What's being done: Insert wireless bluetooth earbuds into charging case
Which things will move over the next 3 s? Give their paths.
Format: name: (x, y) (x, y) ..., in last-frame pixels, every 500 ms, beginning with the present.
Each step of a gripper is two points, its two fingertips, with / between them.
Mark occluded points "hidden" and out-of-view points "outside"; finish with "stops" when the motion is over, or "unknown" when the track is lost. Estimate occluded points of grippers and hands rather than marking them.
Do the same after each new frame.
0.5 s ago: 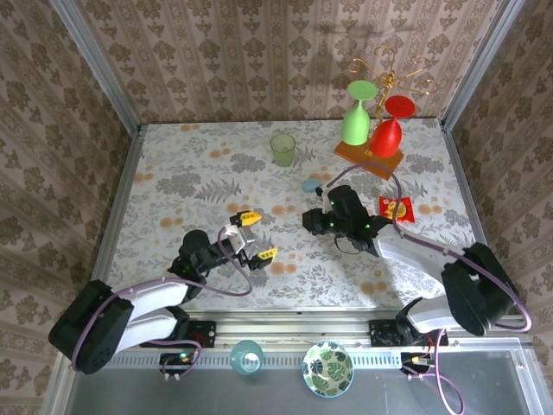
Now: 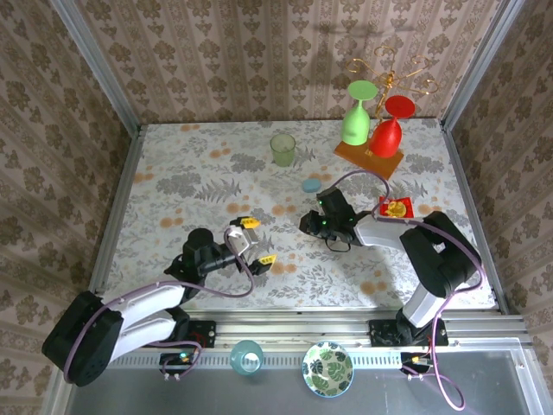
robot's left gripper: (261, 225)/(276, 254) (256, 224)/(273, 252) (196, 198)/(228, 210) (173, 211)/(204, 214) (169, 199)/(199, 201) (168, 191)/(198, 192) (170, 193)/(200, 194)
robot's right gripper: (302, 225)/(307, 226) (300, 217)/(317, 222) (343, 187)/(375, 186) (377, 196)/(410, 197) (370, 198)/(400, 198) (370, 191)/(400, 191) (370, 191)/(400, 191)

